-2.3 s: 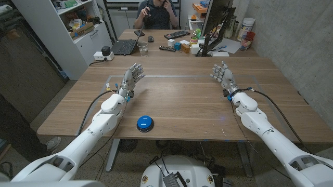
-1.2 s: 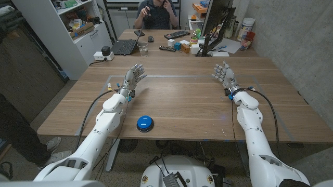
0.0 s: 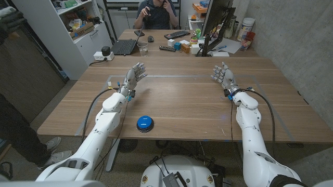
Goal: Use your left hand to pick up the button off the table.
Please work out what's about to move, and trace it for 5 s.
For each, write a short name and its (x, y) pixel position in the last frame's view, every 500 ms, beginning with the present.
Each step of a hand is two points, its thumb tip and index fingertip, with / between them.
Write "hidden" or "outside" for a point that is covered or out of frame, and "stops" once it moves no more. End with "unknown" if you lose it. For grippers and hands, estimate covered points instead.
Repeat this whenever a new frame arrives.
left robot hand: (139, 63)/(144, 63) (146, 60)/(149, 57) (151, 58)/(153, 51) (155, 60)/(158, 48) (158, 65)/(163, 48) (160, 74)/(166, 52) (160, 86)/(169, 59) (158, 96)/(170, 66) (155, 102)/(169, 74) (153, 106)/(168, 80) (150, 110)/(167, 86)
right robot hand: (223, 62)/(215, 66) (224, 62)/(216, 66) (224, 62)/(216, 66) (224, 62)/(216, 66) (226, 63)/(217, 67) (228, 63)/(220, 67) (230, 64)/(223, 68) stops

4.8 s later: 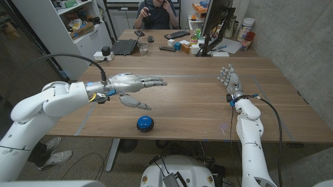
left robot hand: (151, 109)/(167, 84) (149, 112)/(166, 89) (147, 117)/(165, 95) (145, 121)/(164, 101) (143, 124)/(162, 107) (140, 126)/(161, 110) (137, 128)/(160, 114) (135, 129)/(159, 117) (133, 131)/(158, 119) stops

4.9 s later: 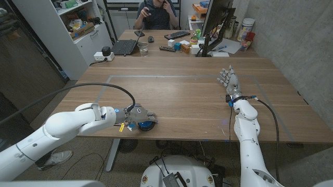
blue button with black base: (146, 124) (147, 124) (148, 124) (148, 124) (148, 123) (149, 114) (150, 107) (150, 101) (150, 96) (150, 92) (150, 87)
left robot hand: (132, 131)/(158, 122) (133, 128)/(158, 122) (135, 128)/(159, 122) (139, 128)/(158, 120) (139, 125)/(158, 117) (140, 117)/(159, 109) (141, 110)/(160, 102) (142, 105)/(160, 96) (142, 101)/(161, 90) (143, 97)/(161, 85) (142, 93)/(160, 80)

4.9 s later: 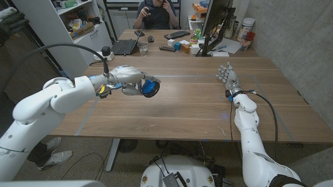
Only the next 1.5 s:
blue button with black base: (150, 88) (149, 84) stops
left robot hand: (143, 94)/(160, 81) (141, 89)/(159, 77) stops

